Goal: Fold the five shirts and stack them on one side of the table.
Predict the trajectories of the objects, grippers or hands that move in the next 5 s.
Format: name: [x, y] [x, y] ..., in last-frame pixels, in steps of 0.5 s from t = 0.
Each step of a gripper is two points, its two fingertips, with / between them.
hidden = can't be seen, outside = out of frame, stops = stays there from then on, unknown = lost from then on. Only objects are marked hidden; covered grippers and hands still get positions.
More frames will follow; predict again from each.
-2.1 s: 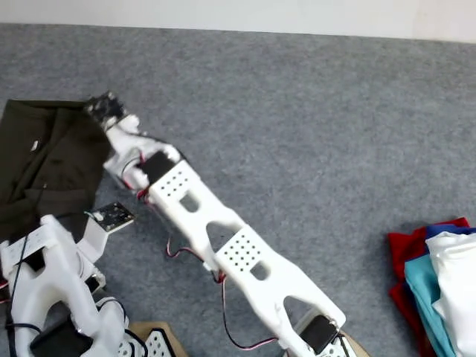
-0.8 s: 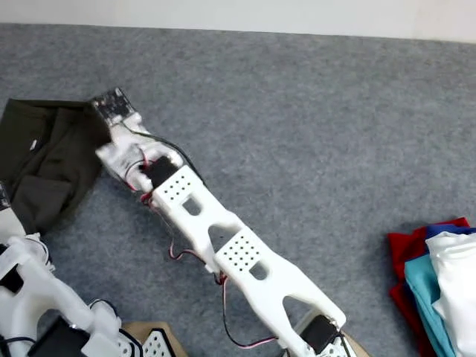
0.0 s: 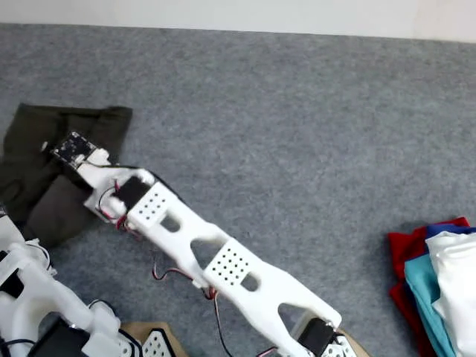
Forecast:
dark olive T-shirt: [57, 172] [74, 182] [74, 183] [74, 183] [75, 183] [75, 183] [81, 184] [88, 184] [112, 177] [116, 177] [117, 177]
left gripper: [40, 249]/[25, 262] [34, 243]/[21, 256] [27, 244]/[13, 256] [25, 249]/[11, 260] [26, 249]/[12, 261] [26, 249]/[12, 261] [30, 246]/[15, 258] [35, 241]/[18, 254] [45, 212]/[26, 226] [51, 192]/[30, 206] [27, 197]/[10, 211]
right gripper: [104, 200]/[109, 195] [144, 210]/[150, 205] [126, 184]/[141, 174] [108, 156]/[132, 140] [112, 151]/[137, 131] [122, 148]/[147, 126] [141, 155]/[158, 140] [165, 163]/[173, 157] [202, 154]/[208, 151] [199, 134]/[205, 132] [205, 137]/[211, 134]

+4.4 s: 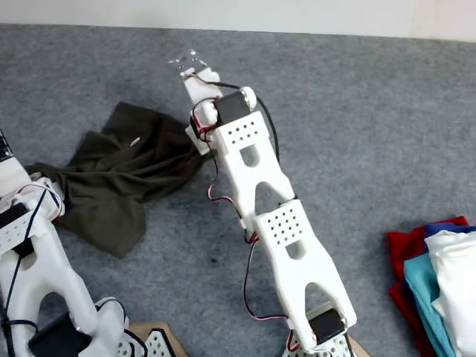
dark olive T-shirt: [116, 177] [117, 177] [117, 177] [117, 177] [117, 177] [118, 176] [119, 176] [140, 162] [188, 131] [229, 115] [234, 111]
left gripper: [59, 191]/[36, 205] [22, 196]/[7, 213] [45, 198]/[21, 199] [53, 192]/[32, 197] [55, 187]/[46, 191] [54, 186]/[48, 189] [56, 186]/[50, 189] [67, 172]/[61, 175] [93, 139]/[85, 142] [81, 112]/[73, 116] [38, 85]/[29, 92]
right gripper: [198, 134]/[204, 131] [205, 137]/[211, 134] [205, 137]/[211, 134] [205, 139]/[211, 136] [206, 139]/[212, 136] [211, 142]/[217, 139] [217, 143]/[223, 141] [248, 116]/[255, 115] [310, 67]/[318, 67] [365, 31]/[379, 30] [395, 17]/[413, 16]

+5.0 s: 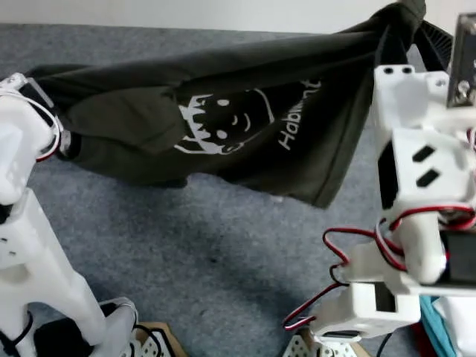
dark olive T-shirt: [234, 111] [199, 127] [205, 178] [193, 167] [188, 170] [183, 173] stops
left gripper: [38, 85]/[29, 92] [7, 86]/[1, 95] [4, 130]/[0, 141] [55, 107]/[47, 113] [65, 110]/[54, 116] [75, 112]/[62, 118] [96, 137]/[75, 137] [126, 172]/[95, 165] [137, 169]/[105, 166] [137, 166]/[107, 166] [131, 165]/[110, 165]
right gripper: [395, 17]/[413, 16] [386, 49]/[403, 48] [408, 98]/[431, 94] [347, 86]/[360, 84] [320, 96]/[332, 93] [293, 106]/[305, 103] [277, 123]/[290, 119] [275, 148]/[290, 144] [270, 160]/[284, 156] stops

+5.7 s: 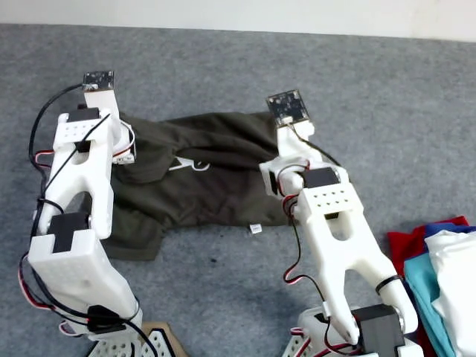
dark olive T-shirt: [180, 176] [180, 176] [180, 176] [179, 176] [181, 172] [182, 169] [183, 167] stops
left gripper: [123, 165]/[113, 165] [133, 172]/[114, 170] [137, 178]/[113, 175] [134, 184]/[110, 181] [133, 166]/[117, 164] [132, 149]/[124, 148] [143, 152]/[129, 150] [145, 159]/[129, 157] [147, 152]/[129, 151] [147, 145]/[128, 144] [135, 140]/[129, 140]

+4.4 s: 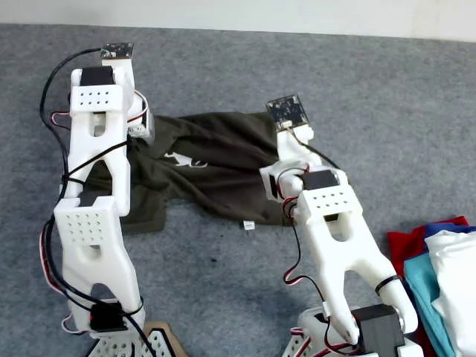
left gripper: [150, 145]/[128, 144] [135, 145]/[128, 145] [138, 118]/[131, 118] [152, 129]/[135, 128] [146, 130]/[136, 129] [143, 126]/[136, 126] [137, 110]/[130, 110] [129, 113]/[123, 113] [116, 146]/[109, 146] [99, 183]/[93, 185] [96, 222]/[90, 224]

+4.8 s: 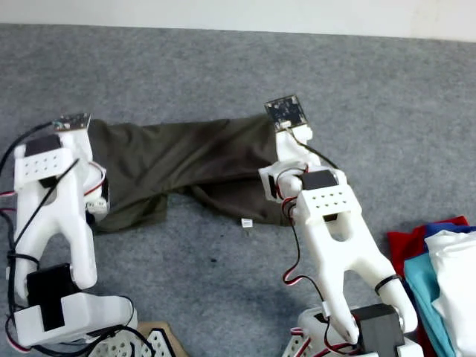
left gripper: [97, 219]/[91, 221] [95, 227]/[88, 229] stops
right gripper: [268, 164]/[282, 160] [267, 170]/[281, 166] [266, 170]/[280, 166] [265, 169]/[278, 165] [266, 167]/[276, 163] [271, 157]/[277, 155] [281, 137]/[288, 135] [274, 147]/[286, 144] [260, 171]/[279, 163] [262, 181]/[280, 172] [264, 180]/[282, 172]

